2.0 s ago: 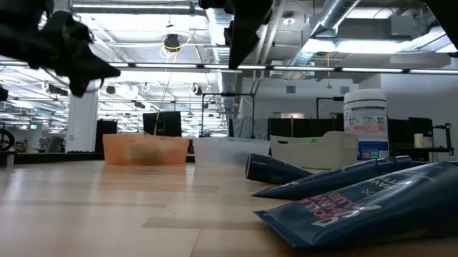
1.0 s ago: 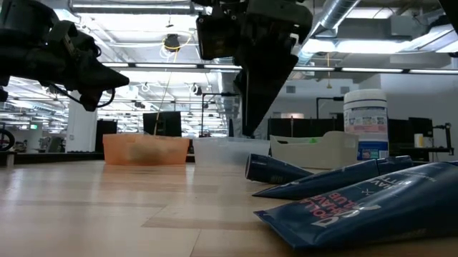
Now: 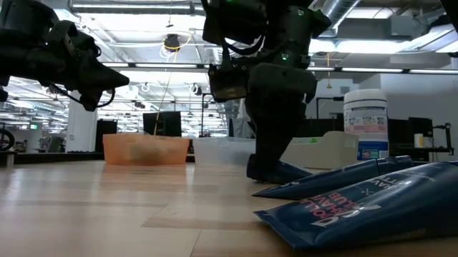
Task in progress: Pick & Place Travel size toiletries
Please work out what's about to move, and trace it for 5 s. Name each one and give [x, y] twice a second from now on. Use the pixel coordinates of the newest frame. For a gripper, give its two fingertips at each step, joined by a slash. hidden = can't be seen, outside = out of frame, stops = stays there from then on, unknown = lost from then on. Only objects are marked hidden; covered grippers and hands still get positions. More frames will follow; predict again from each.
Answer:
dark blue shave butter tube: [278, 172] [267, 150] [244, 111] [224, 90] [217, 117] [221, 146] [223, 158] stops
robot's right gripper: [259, 178]/[259, 178] [254, 177]/[256, 177] [215, 103]/[219, 106] [212, 81]/[220, 86] [207, 106]/[216, 111] [209, 114]/[214, 116] [218, 91]/[230, 99] [256, 87]/[273, 96] [336, 88]/[353, 106] [373, 157]/[380, 161] [398, 212]/[396, 202]

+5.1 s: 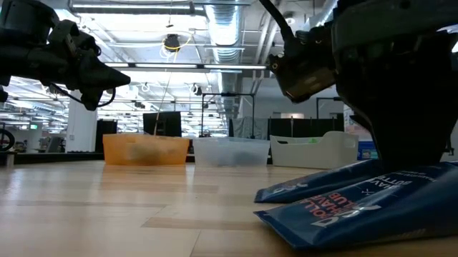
dark blue shave butter tube: [336, 181] [326, 184] [318, 183] [317, 183] [317, 183] [316, 183] [302, 180] [287, 176] [241, 117] [228, 92] [229, 117]
robot's right gripper: [394, 211]/[392, 202] [386, 203]/[382, 199] [393, 182]/[364, 176] [360, 150]/[322, 149] [348, 149]/[305, 150] [374, 186]/[324, 179] [365, 195]/[326, 188] [349, 192]/[330, 188] [251, 115]/[253, 119] [233, 96]/[240, 99] [233, 115]/[241, 118]

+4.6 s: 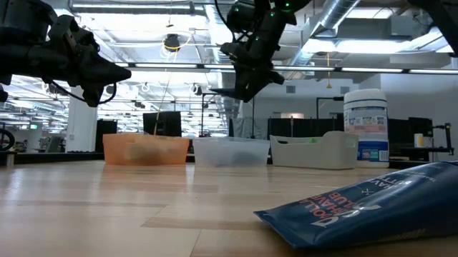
dark blue shave butter tube: [230, 94] [229, 123] [226, 144] [223, 153] [219, 155] stops
dark blue shave butter tube: [372, 206] [372, 206] [372, 206] [372, 206] [372, 206] [372, 206] [372, 206] [372, 205] [371, 204] [268, 123] [227, 101]
robot's right gripper: [236, 98]/[243, 101] [231, 121]/[240, 124] [232, 133]/[241, 135] [226, 130]/[237, 133] [231, 114]/[244, 117] [223, 2]/[231, 24] [302, 2]/[290, 43] [451, 240]/[363, 204] [417, 251]/[371, 226] [290, 148]/[284, 148] [214, 86]/[216, 87]

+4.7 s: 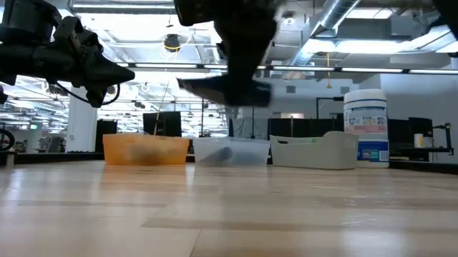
dark blue shave butter tube: [227, 91] [228, 108] [229, 124] [230, 142] [232, 153] stops
robot's right gripper: [238, 105]/[237, 107] [221, 97]/[225, 99] [227, 130]/[231, 131] [225, 133]/[233, 134] [223, 54]/[231, 60] outside/[265, 1] [300, 40]/[300, 40] [345, 8]/[345, 8] [352, 35]/[352, 35] [353, 59]/[353, 59] [354, 74]/[354, 74]

